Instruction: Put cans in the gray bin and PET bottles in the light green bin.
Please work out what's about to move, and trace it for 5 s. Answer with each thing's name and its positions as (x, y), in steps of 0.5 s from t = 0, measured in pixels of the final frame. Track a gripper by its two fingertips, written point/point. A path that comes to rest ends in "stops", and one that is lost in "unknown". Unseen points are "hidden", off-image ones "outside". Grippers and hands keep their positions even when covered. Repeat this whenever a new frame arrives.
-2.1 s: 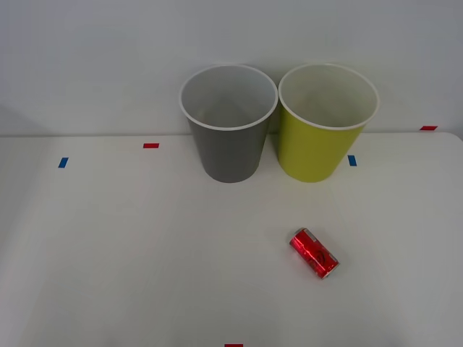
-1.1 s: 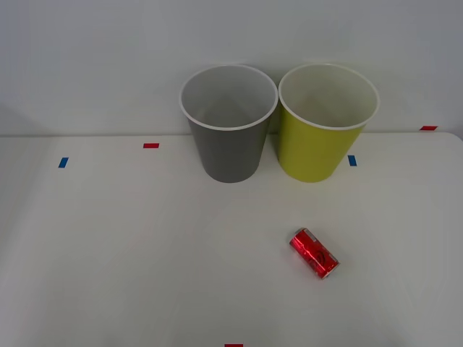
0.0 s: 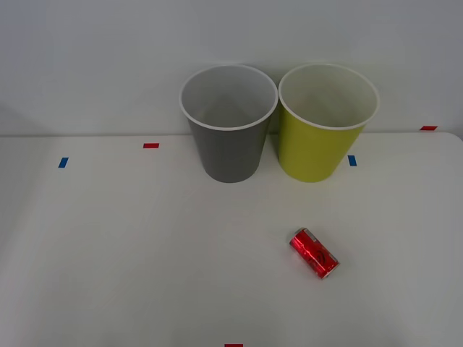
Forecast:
robot's right gripper: outside outside outside outside outside/(435, 342) (379, 346)/(439, 338) (357, 301)/(414, 293) (335, 278)/(388, 267) (314, 257)/(367, 247) (309, 239)/(361, 229) (310, 234)/(358, 215)

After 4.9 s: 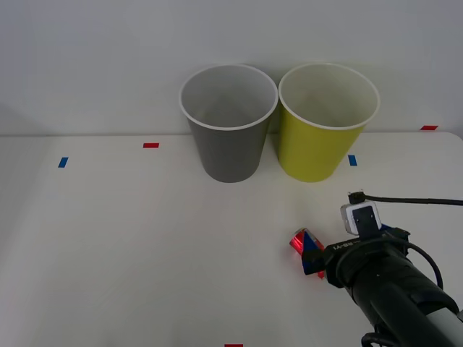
red soda can: (314, 253) (314, 253) (314, 253) (314, 253) (314, 253) (314, 253) (314, 253) (314, 253) (312, 251) (307, 250) (300, 243)
robot's right gripper: (308, 233)/(358, 219) (308, 246)/(354, 226) (306, 258)/(350, 235) (302, 262)/(346, 239) (294, 255)/(336, 235) (283, 252)/(325, 235) (280, 247)/(321, 231) (282, 247)/(323, 233) (295, 243)/(314, 237) (300, 238)/(301, 238) (293, 228)/(294, 228)

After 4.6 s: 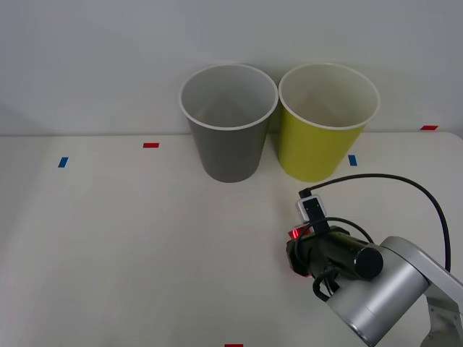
red soda can: (306, 250) (299, 241) (293, 218) (276, 184) (256, 136) (243, 86) (252, 43) (260, 27) (243, 33) (234, 36) (234, 55)
robot's right gripper: (298, 237)/(299, 236) (291, 225)/(292, 225) (284, 200)/(286, 200) (267, 168)/(269, 168) (250, 132)/(252, 132) (231, 63)/(233, 63) (241, 18)/(243, 19) (252, 4)/(253, 4) (231, 17)/(232, 16) (220, 17)/(221, 16) (223, 16)/(227, 15)

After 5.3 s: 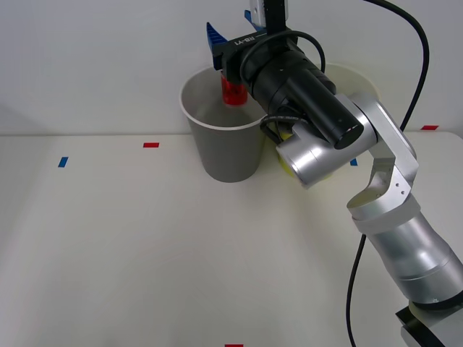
robot's right gripper: (208, 22)/(242, 11) (198, 25)/(252, 7) (207, 31)/(261, 13) (242, 46)/(300, 33) (283, 92)/(343, 77) (323, 142)/(382, 126) (344, 171)/(403, 157) (365, 214)/(421, 205) (380, 263)/(440, 251) (398, 300)/(462, 289) (406, 325)/outside

